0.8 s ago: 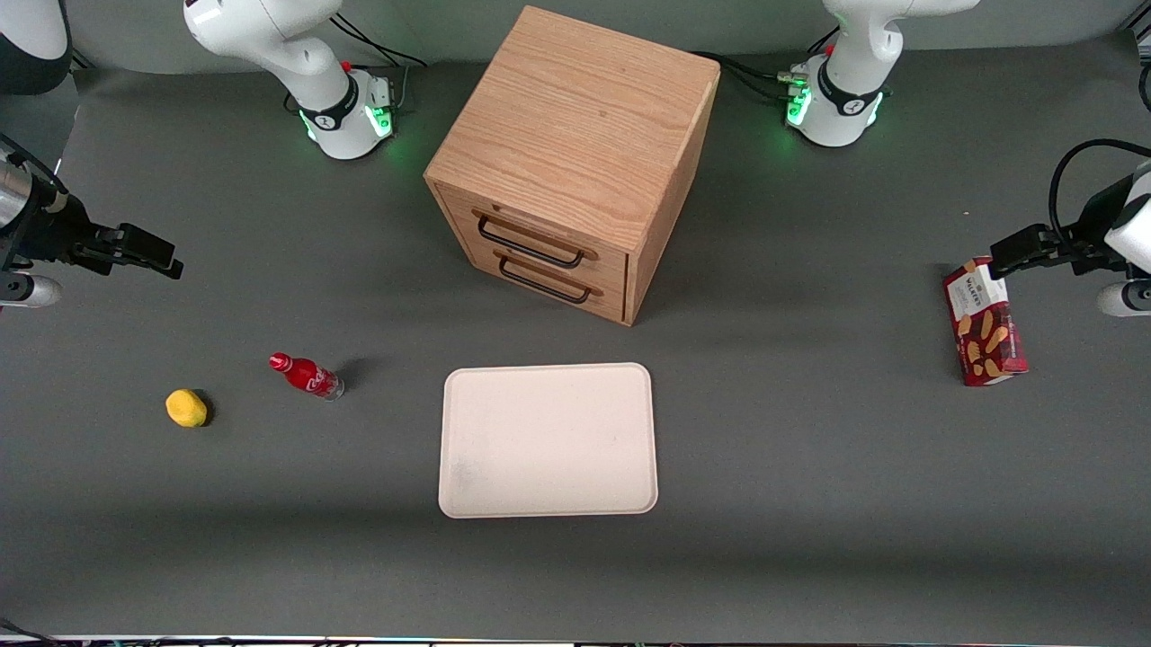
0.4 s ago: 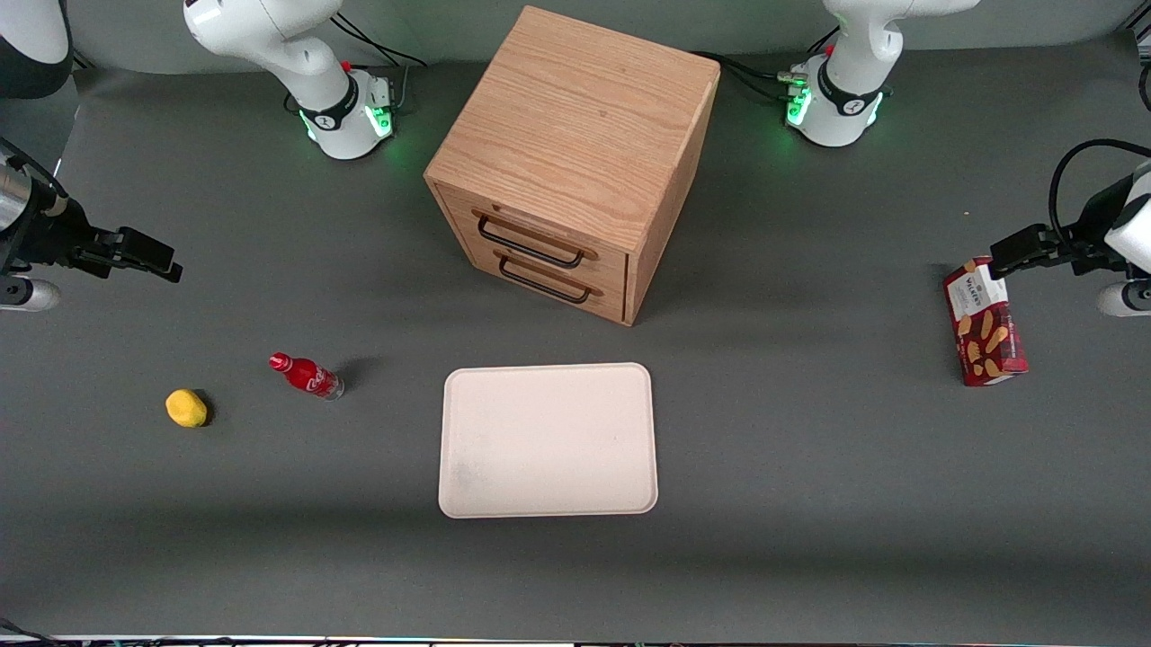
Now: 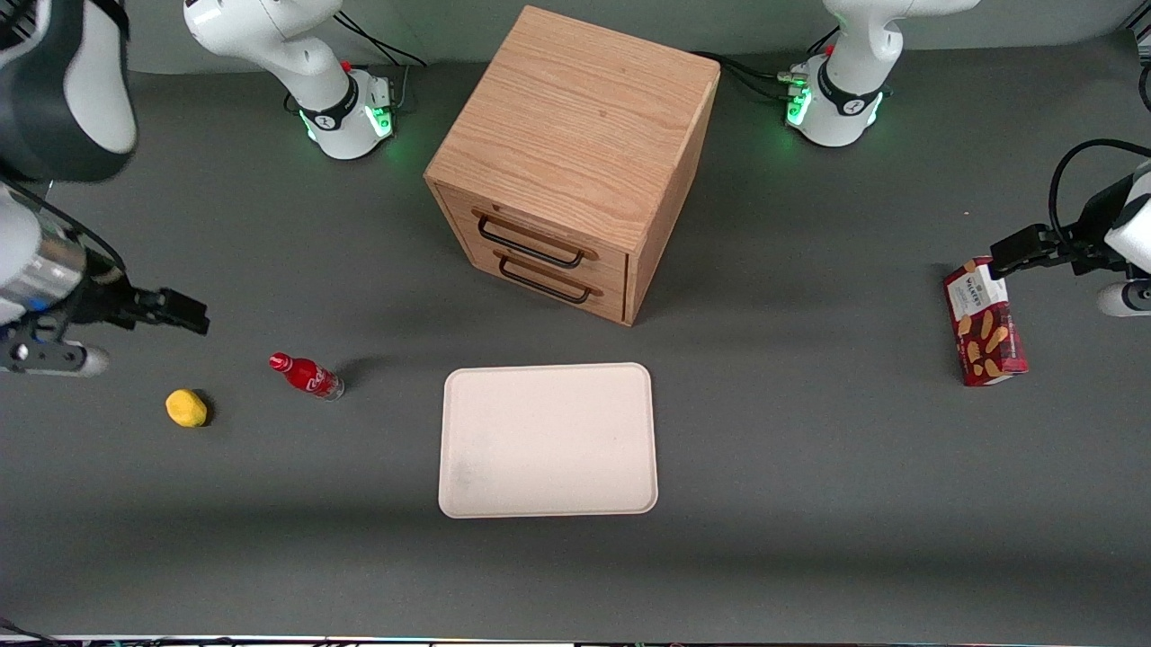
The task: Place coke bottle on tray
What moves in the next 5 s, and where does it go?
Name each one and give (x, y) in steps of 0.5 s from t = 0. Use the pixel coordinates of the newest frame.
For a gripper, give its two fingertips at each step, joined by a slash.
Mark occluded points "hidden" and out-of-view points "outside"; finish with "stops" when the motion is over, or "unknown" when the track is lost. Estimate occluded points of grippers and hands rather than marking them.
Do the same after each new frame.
red coke bottle: (309, 376) (309, 376) (309, 376) (309, 376) (311, 376) (313, 376) (307, 382) (318, 393) (394, 437) (448, 464) (461, 473)
gripper: (138, 322)/(204, 326) (205, 386)/(264, 389) (242, 374)/(294, 375) (266, 368)/(317, 368) (271, 367)/(316, 366) (287, 368)/(304, 367) (268, 374)/(287, 374) (275, 377)/(298, 377) (375, 426)/(397, 425) (423, 458)/(443, 456) (433, 459)/(452, 458)

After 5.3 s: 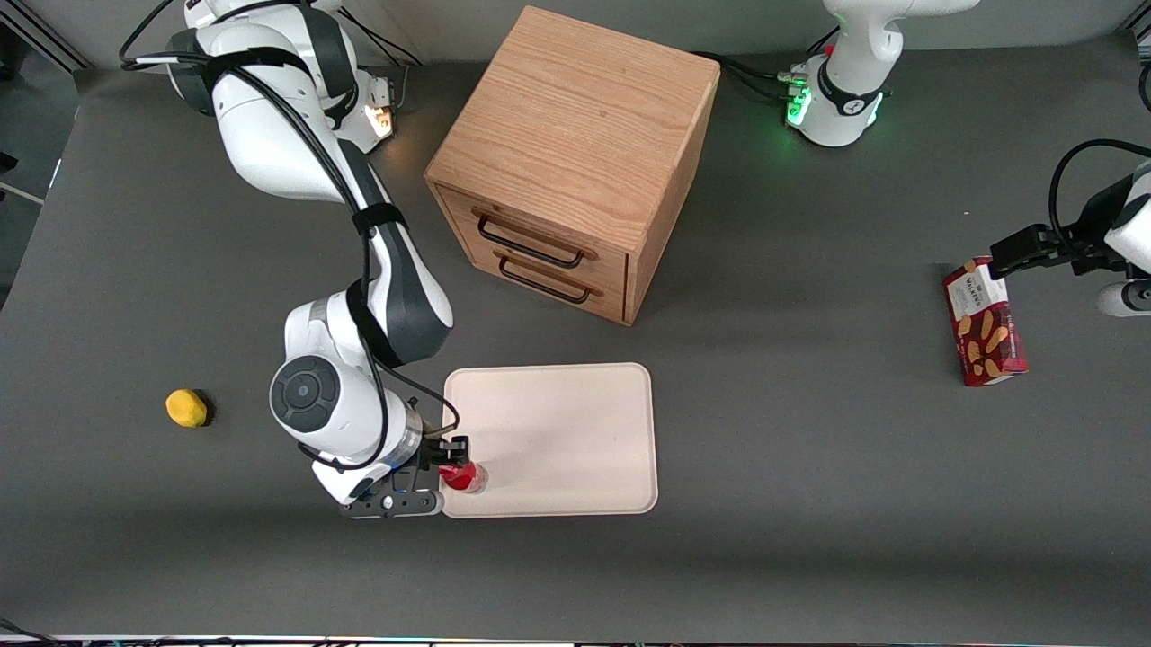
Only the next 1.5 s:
gripper: (430, 463)/(460, 462) (398, 466)/(455, 466) (233, 385)/(290, 391) (170, 290)/(229, 293)

